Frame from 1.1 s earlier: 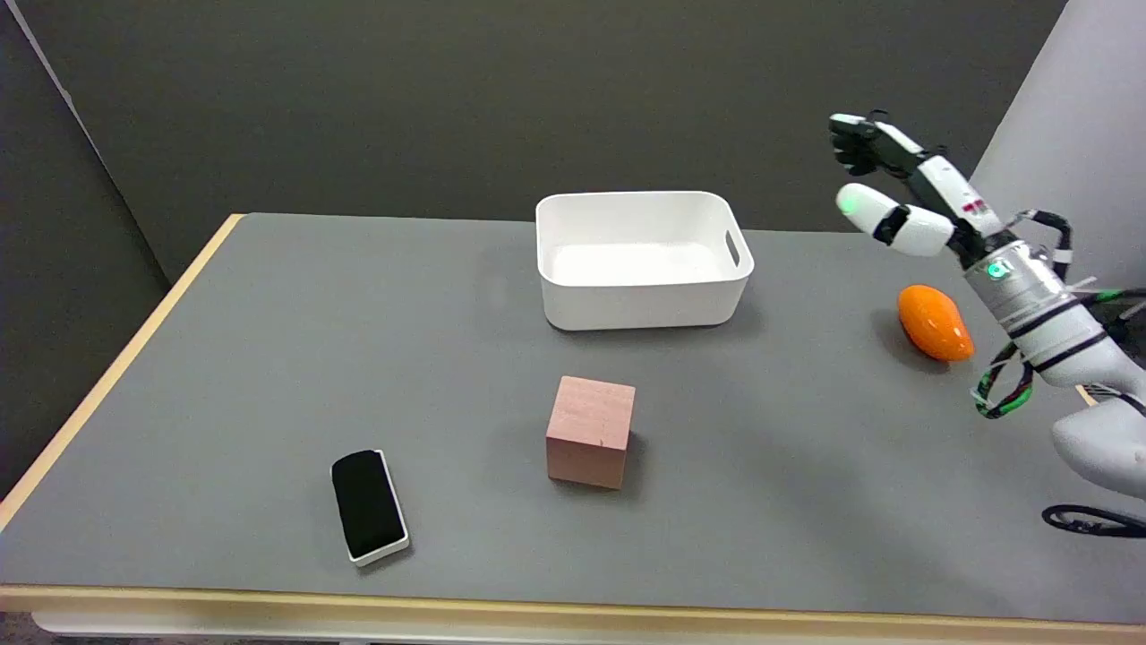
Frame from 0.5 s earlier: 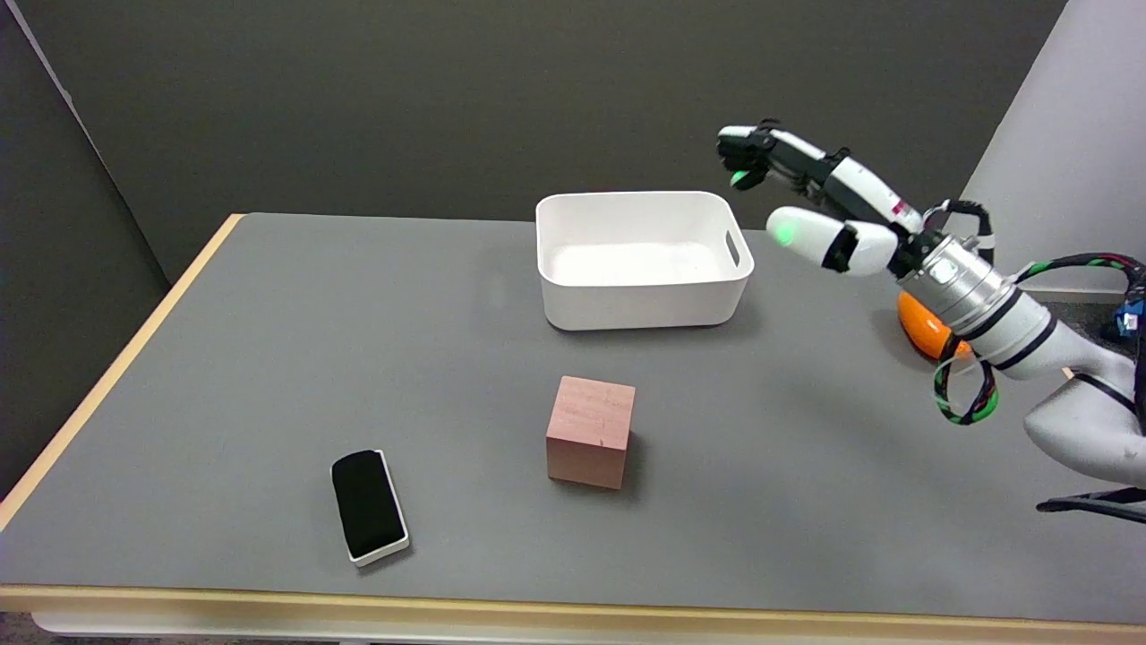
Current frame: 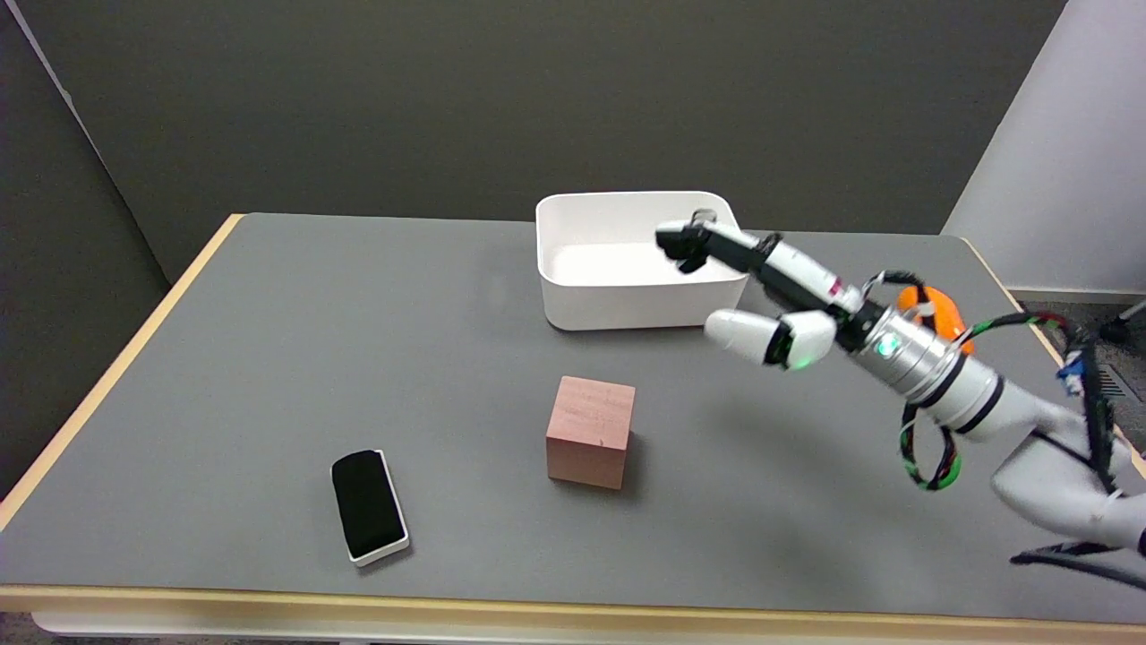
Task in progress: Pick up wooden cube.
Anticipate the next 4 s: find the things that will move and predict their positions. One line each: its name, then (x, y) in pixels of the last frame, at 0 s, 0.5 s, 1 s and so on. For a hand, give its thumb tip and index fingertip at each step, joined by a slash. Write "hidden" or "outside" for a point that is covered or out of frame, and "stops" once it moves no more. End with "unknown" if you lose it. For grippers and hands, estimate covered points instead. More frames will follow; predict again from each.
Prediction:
robot hand: (707, 324)/(657, 235) (670, 361)/(628, 270) (633, 397)/(600, 305) (596, 434)/(571, 340) (592, 442)/(565, 344) (588, 450)/(558, 347) (589, 471)/(561, 366) (595, 469)/(564, 367) (585, 478)/(568, 371)

